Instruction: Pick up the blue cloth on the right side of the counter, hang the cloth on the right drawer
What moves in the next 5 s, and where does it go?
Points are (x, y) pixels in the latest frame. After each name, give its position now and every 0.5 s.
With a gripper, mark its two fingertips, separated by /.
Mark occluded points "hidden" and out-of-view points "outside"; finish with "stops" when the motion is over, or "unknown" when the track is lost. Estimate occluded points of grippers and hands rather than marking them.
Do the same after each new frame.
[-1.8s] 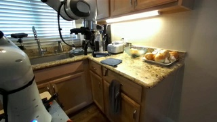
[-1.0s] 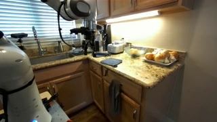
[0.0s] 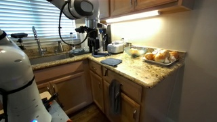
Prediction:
gripper: (96, 55)/(92, 52) (96, 55)/(92, 53) (98, 54)/(97, 51) (102, 59)/(103, 56) (103, 60)/(104, 56) (104, 62)/(105, 58) (106, 63)/(107, 59) (108, 65)/(109, 61) (109, 65)/(109, 63) (109, 64)/(109, 63) (112, 63)/(112, 62)

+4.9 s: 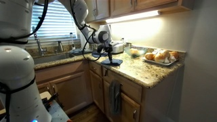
blue cloth pot holder: (112, 62) (112, 62) (112, 62) (112, 62) (112, 62) (112, 62) (112, 62) (113, 62) (114, 62) (114, 60) (114, 58)
gripper: (112, 63)/(112, 63) (114, 58)/(113, 57) (113, 59)/(112, 57) (111, 62)/(112, 58) (111, 62)/(112, 59) (111, 65)/(114, 62) (112, 65)/(114, 63) (114, 64)/(114, 63) (116, 63)/(117, 62) (117, 57)/(117, 57) (115, 55)/(115, 55)

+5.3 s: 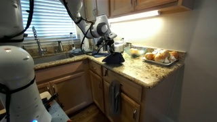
blue cloth pot holder: (114, 58) (106, 61) (99, 64) (93, 66) (89, 69) (84, 75) (85, 79) (89, 81) (92, 83) (95, 86) (98, 86)
gripper: (115, 55)/(115, 55) (110, 53)/(110, 53) (99, 54)/(98, 54) (96, 59)/(96, 59) (94, 60)/(94, 60) (87, 67)/(86, 67) (90, 71)/(89, 71) (95, 73)/(94, 73) (96, 74)/(95, 74) (97, 76)/(96, 76) (100, 77)/(99, 77)

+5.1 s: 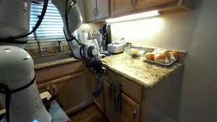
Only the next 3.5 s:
blue cloth pot holder: (98, 86) (99, 87) (100, 88) (100, 91) (102, 89) (104, 88) stops
gripper: (101, 77)/(100, 77) (101, 78)/(101, 78) (102, 80)/(101, 80) (102, 82)/(101, 82) (103, 82)/(100, 82) (105, 82)/(98, 82) (100, 79)/(92, 78) (98, 74)/(90, 73)

